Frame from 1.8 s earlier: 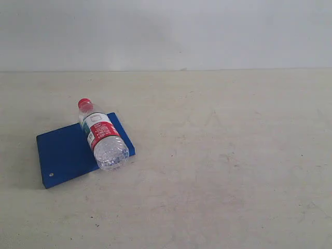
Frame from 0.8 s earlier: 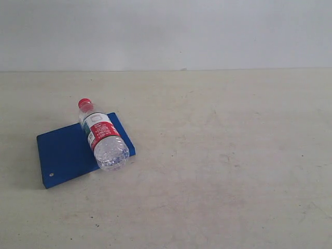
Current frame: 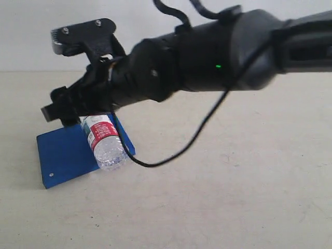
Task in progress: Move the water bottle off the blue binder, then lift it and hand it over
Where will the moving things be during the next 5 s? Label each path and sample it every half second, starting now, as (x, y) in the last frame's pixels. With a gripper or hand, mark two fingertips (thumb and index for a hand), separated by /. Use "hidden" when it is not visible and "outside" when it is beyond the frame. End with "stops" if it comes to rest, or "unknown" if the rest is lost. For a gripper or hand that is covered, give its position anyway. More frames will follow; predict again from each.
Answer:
clear water bottle with red cap: (102, 135) (102, 135) (126, 112) (162, 98) (215, 100) (269, 101) (246, 56) (225, 12) (309, 7) (324, 125) (278, 139)
human hand: outside outside outside outside outside outside outside (86, 0)/(95, 2) (83, 0)/(93, 3) (91, 0)/(101, 9) (99, 7)/(103, 20)
robot's right gripper: (62, 112)/(102, 95) (61, 100)/(96, 90) (85, 127)/(109, 118) (137, 49)/(159, 38) (187, 47)/(216, 38) (267, 73)/(297, 74) (212, 43)/(234, 32) outside outside (312, 70)/outside (245, 119)/(273, 103)

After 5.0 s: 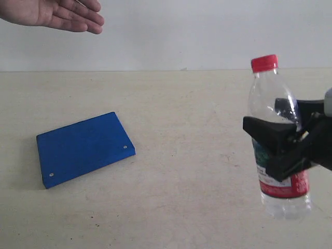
clear water bottle with red cap: (278, 139) (264, 98) (250, 57) (235, 38) (227, 37) (225, 41) (226, 46) stops
human hand: (99, 7)/(103, 20) (94, 9)/(98, 22) (90, 11)/(94, 24) (89, 19)/(93, 31) (84, 24)/(88, 36) (81, 29)/(85, 41) (81, 35)/(84, 46) (78, 39)/(81, 50) (86, 42)/(90, 53) (88, 40)/(92, 51) (81, 40)/(85, 51)
robot's right gripper: (245, 119)/(273, 103) (239, 65)/(266, 57) (239, 28)/(263, 31) (227, 10)/(251, 8) (218, 20)/(239, 19) (212, 25)/(233, 20) (207, 31)/(236, 22) (207, 17)/(238, 7) outside outside outside

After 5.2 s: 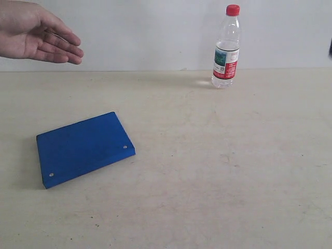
blue binder: (84, 149) (84, 149) (84, 149) (84, 149) (84, 149) (90, 144) (114, 126) (114, 132) (113, 139) stops
human hand: (79, 42)/(82, 53) (76, 48)/(79, 59) (74, 45)/(77, 56) (72, 42)/(75, 53) (63, 22)/(69, 33) (60, 8)/(70, 20) (66, 1)/(76, 12) (67, 0)/(75, 7) (67, 0)/(75, 2) stops
robot's left gripper: outside outside outside (34, 139)/(53, 125) (31, 147)/(52, 133) (47, 161)/(66, 147) (87, 145)/(92, 137) (70, 144)/(82, 138) (55, 108)/(69, 102) (82, 127)/(92, 122) (94, 129)/(103, 124)
robot's right gripper: outside (241, 137)/(241, 137) (180, 144)/(196, 148) (164, 112)/(183, 112) (134, 122)/(152, 129) (136, 125)/(155, 130) (136, 125)/(154, 130) (135, 126)/(154, 131) (135, 126)/(153, 131) stops

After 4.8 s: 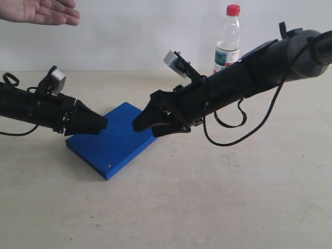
blue binder: (115, 140) (115, 140) (122, 141) (129, 142) (136, 143) (139, 128) (141, 113) (143, 115) (132, 134) (138, 133) (146, 121)
human hand: (67, 0)/(75, 5) (69, 0)/(77, 1) (70, 0)/(78, 1) (71, 0)/(79, 2) (73, 0)/(80, 2) (76, 0)/(85, 1) (80, 0)/(89, 0) (80, 0)/(89, 0) (80, 0)/(90, 0) outside outside
robot's left gripper: (103, 130)/(109, 125) (82, 126)/(94, 122) (101, 139)/(108, 133) (107, 141)/(113, 135) (128, 147)/(129, 147) (131, 134)/(131, 133) (133, 120)/(134, 120) (133, 119)/(134, 119) (121, 116)/(139, 114) (68, 42)/(97, 46) (73, 38)/(79, 39)
robot's right gripper: (133, 127)/(151, 133) (133, 127)/(151, 132) (134, 126)/(152, 132) (134, 126)/(152, 132) (140, 127)/(150, 130) (173, 140)/(197, 144) (165, 138)/(186, 139) (151, 124)/(164, 128) (142, 128)/(149, 130) (142, 126)/(149, 123) (145, 96)/(152, 89)

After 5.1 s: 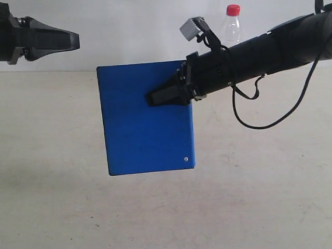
blue binder: (147, 118) (132, 96) (124, 66) (116, 37) (106, 27) (99, 47) (89, 78) (87, 95) (93, 117) (97, 118) (92, 113)
human hand: outside outside outside outside outside (81, 33)/(86, 72) (71, 54)/(86, 95) (69, 77)/(85, 125) (70, 97)/(83, 153) (71, 92)/(92, 146) (62, 85)/(89, 133)
robot's left gripper: (78, 40)/(80, 40) outside outside outside outside outside outside outside stops
robot's right gripper: (146, 99)/(153, 92) (133, 79)/(142, 69) (85, 2)/outside outside outside outside (319, 134)/(320, 134) outside (274, 221)/(274, 221) outside outside

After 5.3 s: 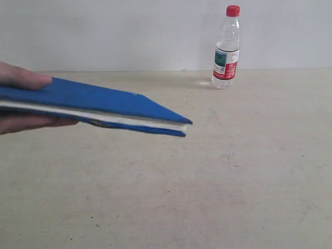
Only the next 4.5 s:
blue binder: (83, 106) (85, 85) (89, 62) (86, 33) (79, 33) (85, 40) (86, 43) (85, 48) (86, 52) (87, 53)
human hand: (51, 80)/(78, 121) (51, 60)/(82, 104) (55, 34)/(91, 80) (36, 1)/(79, 40) (27, 2)/(69, 40) (33, 6)/(75, 49) (34, 8)/(76, 52) (36, 15)/(76, 57) (39, 20)/(77, 62) (40, 21)/(78, 64)
robot's right gripper: outside (269, 22)/(270, 22) outside outside outside stops

